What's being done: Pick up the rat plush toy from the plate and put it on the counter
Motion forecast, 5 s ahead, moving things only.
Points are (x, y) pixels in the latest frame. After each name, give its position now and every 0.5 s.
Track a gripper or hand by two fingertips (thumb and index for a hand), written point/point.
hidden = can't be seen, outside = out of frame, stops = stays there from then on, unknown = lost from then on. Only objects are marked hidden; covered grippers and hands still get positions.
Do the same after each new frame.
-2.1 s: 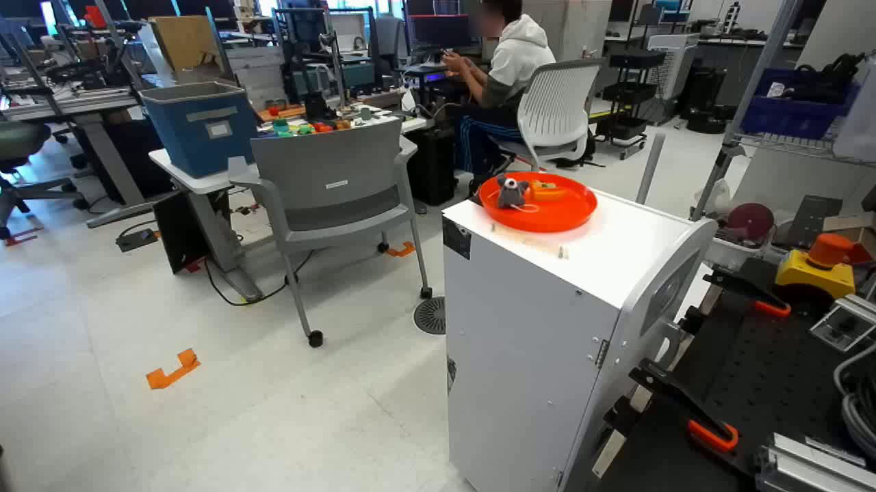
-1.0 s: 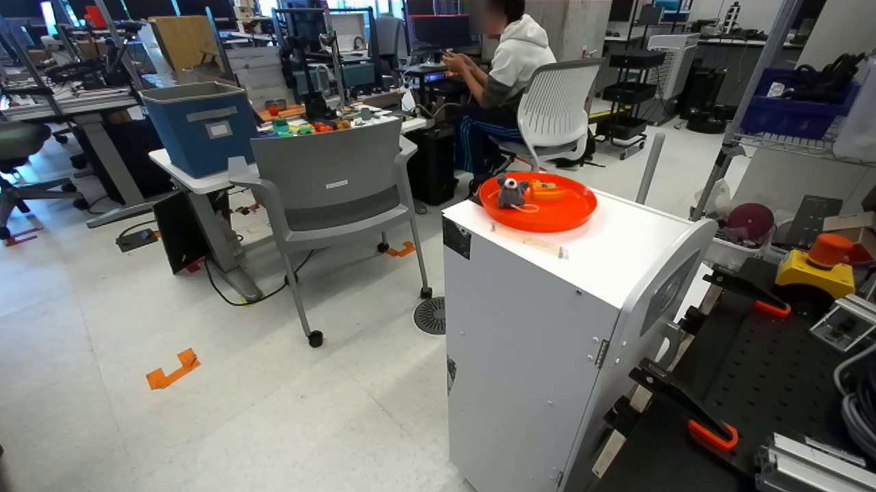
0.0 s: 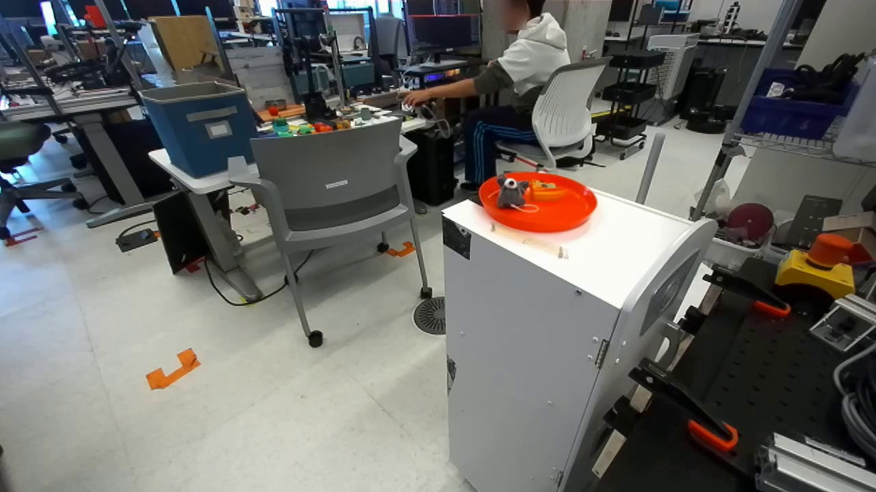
human hand on the left: (408, 94)/(398, 97) (391, 96)/(383, 100) (370, 102)/(362, 105) (366, 102)/(357, 105) (365, 102)/(357, 105) (365, 102)/(357, 105) (365, 102)/(357, 105) (380, 94)/(371, 98) (398, 84)/(389, 88) (420, 73)/(411, 77) (443, 62)/(433, 65)
human hand on the right: outside outside (379, 44)/(374, 40) (331, 77)/(325, 77) (301, 96)/(293, 97) (298, 95)/(290, 97) (303, 90)/(296, 91) (377, 70)/(371, 68) (446, 54)/(440, 51) (469, 57)/(464, 56) (493, 59)/(489, 61)
gripper: outside outside outside outside outside outside outside outside outside (674, 10)/(623, 14) (655, 58)/(606, 68)

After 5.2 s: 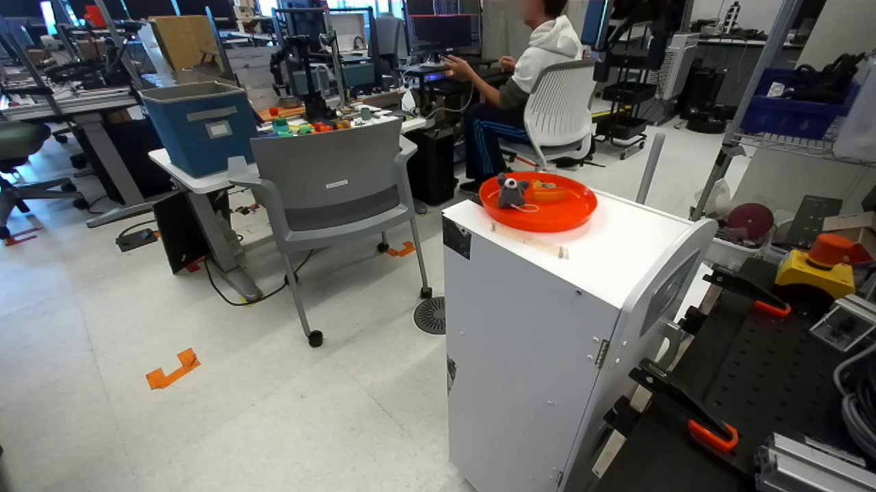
human hand on the left: (452, 57)/(442, 60) (460, 48)/(449, 51) (466, 40)/(455, 43) (463, 41)/(452, 44) (463, 41)/(452, 44) (463, 41)/(452, 44) (455, 44)/(444, 47) stops
human hand on the right: (502, 60)/(498, 63) (488, 65)/(483, 68) (475, 69)/(469, 71) (472, 61)/(465, 61) (468, 55)/(461, 53) (468, 53)/(461, 52) (463, 54)/(455, 54) stops
gripper: (651, 69)/(603, 81) (641, 72)/(594, 84) (652, 73)/(613, 86) (647, 72)/(607, 84) (624, 75)/(574, 78) (587, 75)/(535, 68) (583, 100)/(533, 99) (583, 107)/(533, 108) (583, 107)/(534, 109) (574, 111)/(525, 114) (557, 114)/(509, 117)

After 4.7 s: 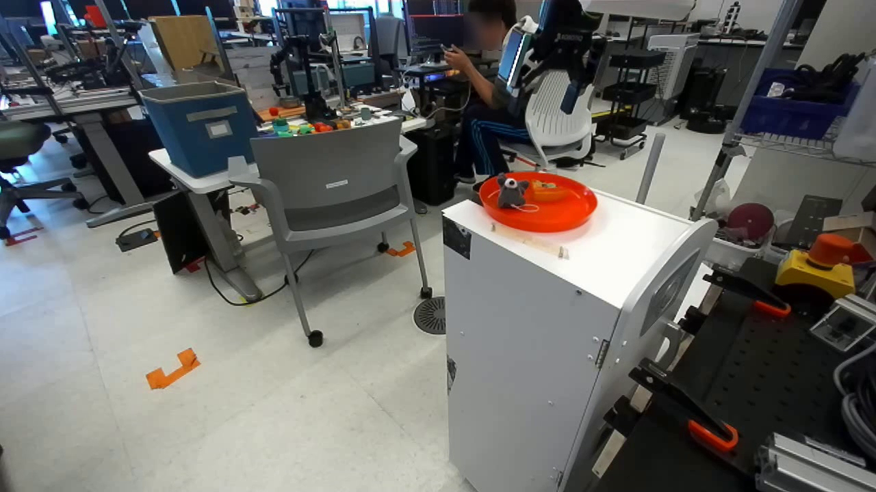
gripper: (563, 112)/(515, 114) (556, 118)/(508, 121) (566, 135)/(518, 141) (579, 144)/(533, 154) (581, 144)/(535, 154) (579, 139)/(533, 151) (560, 154)/(515, 168) (536, 157)/(490, 168) (533, 163)/(488, 174) (537, 176)/(493, 190) (541, 183)/(505, 197)

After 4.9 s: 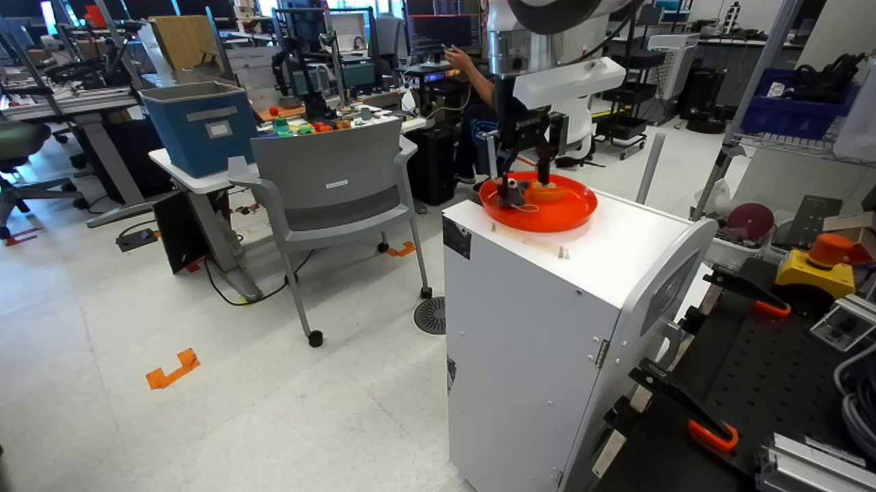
gray rat plush toy: (513, 193) (514, 190) (515, 187) (518, 180) (531, 158) (543, 136) (558, 123) (582, 134) hidden hidden hidden
gripper: (542, 182)/(504, 196) (530, 190)/(516, 196) (524, 190)/(519, 192) (521, 185)/(516, 187) (525, 160)/(520, 161) (539, 131)/(533, 131) (561, 129)/(555, 128) (584, 140)/(578, 139) (607, 156)/(601, 155) (619, 161)/(599, 158) (635, 157)/(586, 151)

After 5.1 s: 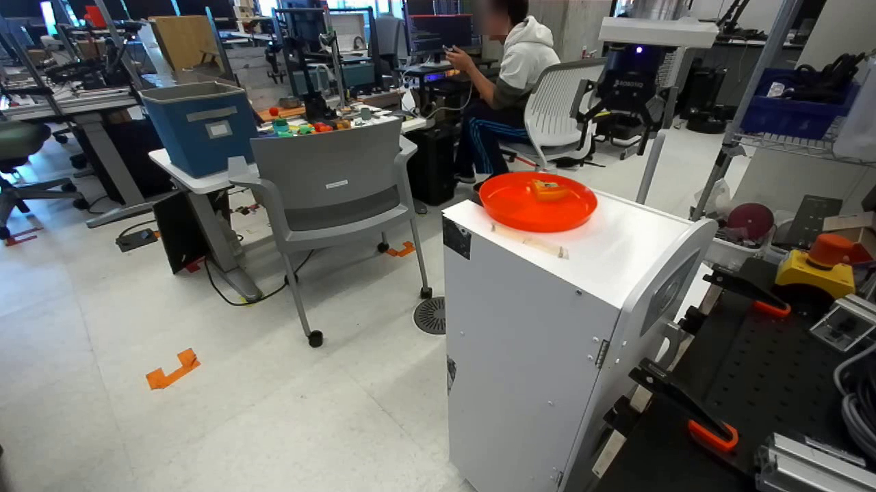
gripper: (638, 155)/(584, 149) (636, 152)/(582, 145) (634, 143)/(578, 140) (625, 129)/(572, 136) (606, 115)/(557, 122) stops

